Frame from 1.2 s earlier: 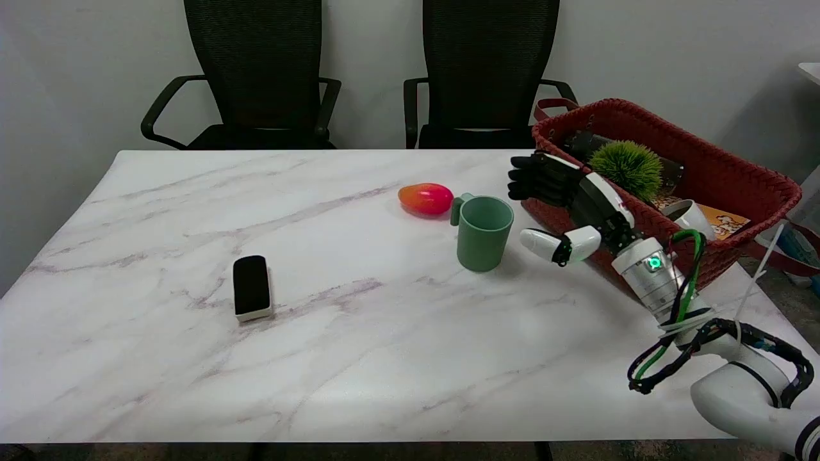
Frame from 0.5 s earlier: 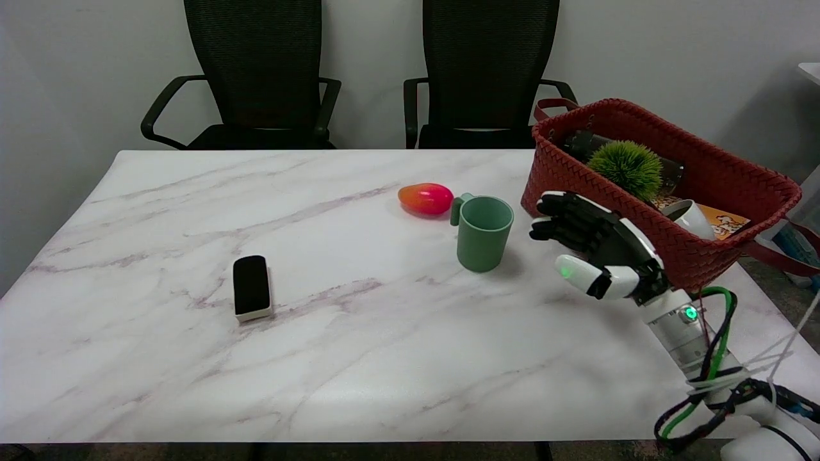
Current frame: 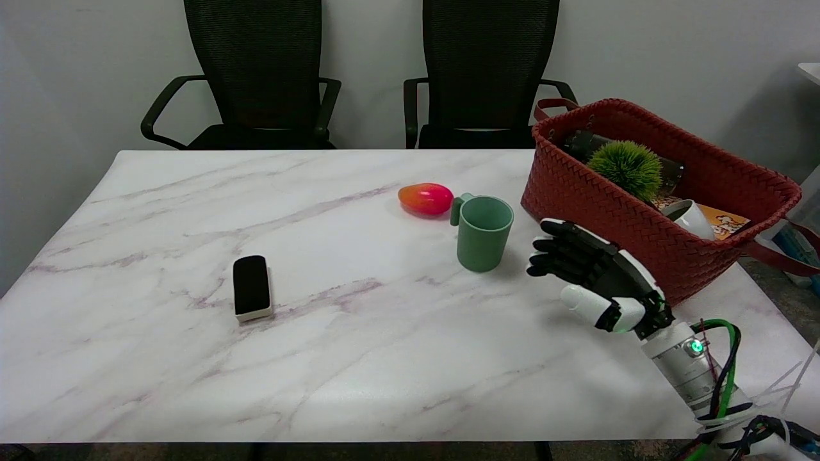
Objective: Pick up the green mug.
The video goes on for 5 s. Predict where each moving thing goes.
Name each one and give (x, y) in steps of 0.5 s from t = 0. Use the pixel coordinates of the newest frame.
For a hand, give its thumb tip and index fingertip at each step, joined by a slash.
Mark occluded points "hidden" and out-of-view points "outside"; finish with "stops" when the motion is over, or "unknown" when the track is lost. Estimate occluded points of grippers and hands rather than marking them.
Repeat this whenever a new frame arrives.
robot hand: (564, 293)/(543, 224) (543, 298)/(548, 224) (525, 297)/(549, 218) (510, 287)/(545, 204) (495, 277)/(540, 190) (489, 272)/(534, 187) (485, 268)/(527, 187) (477, 265)/(517, 188) (469, 262)/(506, 189) (460, 259)/(496, 190) (459, 251)/(495, 191)

